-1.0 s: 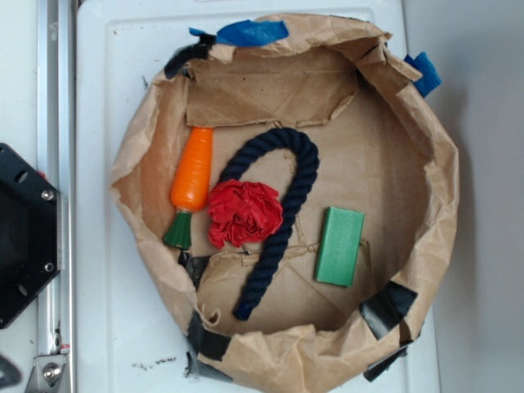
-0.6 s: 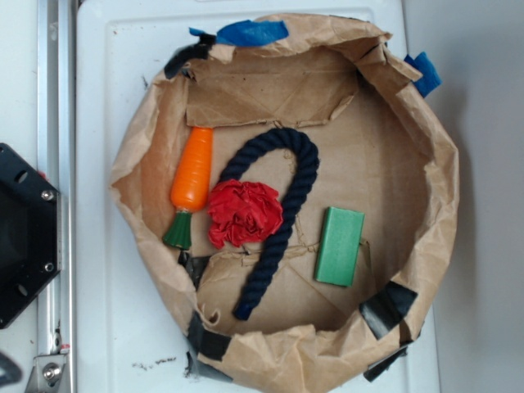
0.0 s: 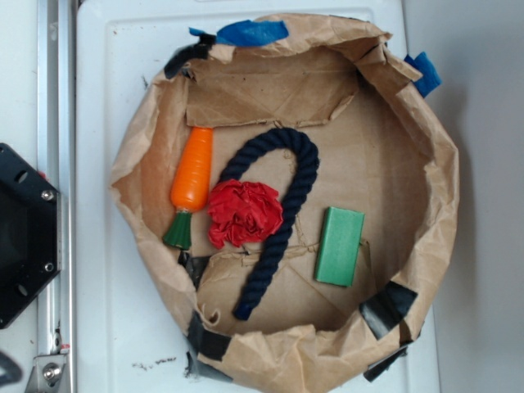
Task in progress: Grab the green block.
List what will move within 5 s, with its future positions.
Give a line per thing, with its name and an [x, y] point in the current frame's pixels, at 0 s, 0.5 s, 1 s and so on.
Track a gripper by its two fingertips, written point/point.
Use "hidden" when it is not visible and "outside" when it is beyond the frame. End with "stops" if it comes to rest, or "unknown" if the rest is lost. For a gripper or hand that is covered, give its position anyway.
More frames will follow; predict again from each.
robot gripper: outside outside [201, 184]/[139, 237] [242, 164]/[180, 217] [270, 164]/[215, 217] [296, 175]/[241, 230] [321, 187]/[267, 243] [347, 198]/[294, 255] [338, 231]/[287, 285] [326, 230]/[278, 280] [321, 174]/[274, 229]

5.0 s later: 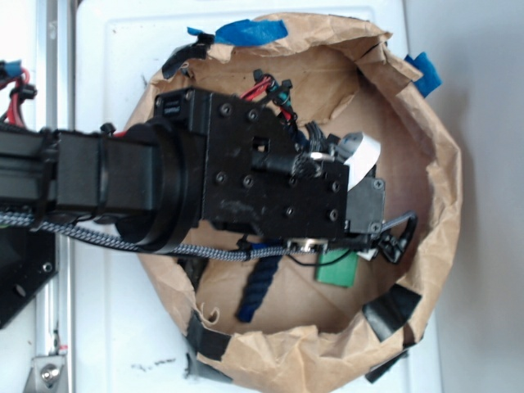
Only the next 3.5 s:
green block: [340, 246] [340, 246] [340, 246] [338, 250] [336, 253] [325, 253] [278, 235] [231, 192]
dark blue rope: [272, 205] [272, 205] [272, 205] [271, 205] [271, 205] [267, 204] [251, 203] [250, 201]
orange toy carrot: hidden [168, 173] [169, 177] [174, 179] [178, 182] stops
robot gripper: [321, 174]/[274, 229] [340, 186]/[295, 239] [348, 211]/[303, 260] [340, 218]/[323, 258] [332, 224]/[344, 255] [320, 225]/[352, 251] [290, 205]/[311, 240] [248, 156]/[269, 205]

